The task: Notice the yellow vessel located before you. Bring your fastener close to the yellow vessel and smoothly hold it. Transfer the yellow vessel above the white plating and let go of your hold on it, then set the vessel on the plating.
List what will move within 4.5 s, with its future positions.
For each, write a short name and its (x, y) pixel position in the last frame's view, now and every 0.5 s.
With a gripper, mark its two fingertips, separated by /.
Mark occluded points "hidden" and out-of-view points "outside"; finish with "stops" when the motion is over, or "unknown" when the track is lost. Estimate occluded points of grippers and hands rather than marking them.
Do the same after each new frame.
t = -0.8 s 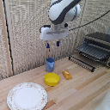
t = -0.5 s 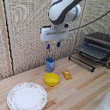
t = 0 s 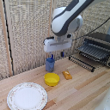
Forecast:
yellow bowl: (52, 79) (52, 79) (52, 79) (52, 79) (51, 79) (50, 78) (47, 73) (40, 72) (35, 80) (31, 91)
gripper: (62, 56)/(53, 57) (62, 65)/(53, 68) (61, 74)/(53, 77) (61, 78)/(53, 80) (59, 79)/(55, 80) (57, 78)/(56, 78) (54, 71)/(54, 71) (48, 68)/(47, 68) (38, 77)/(38, 77) (35, 89)/(35, 89)

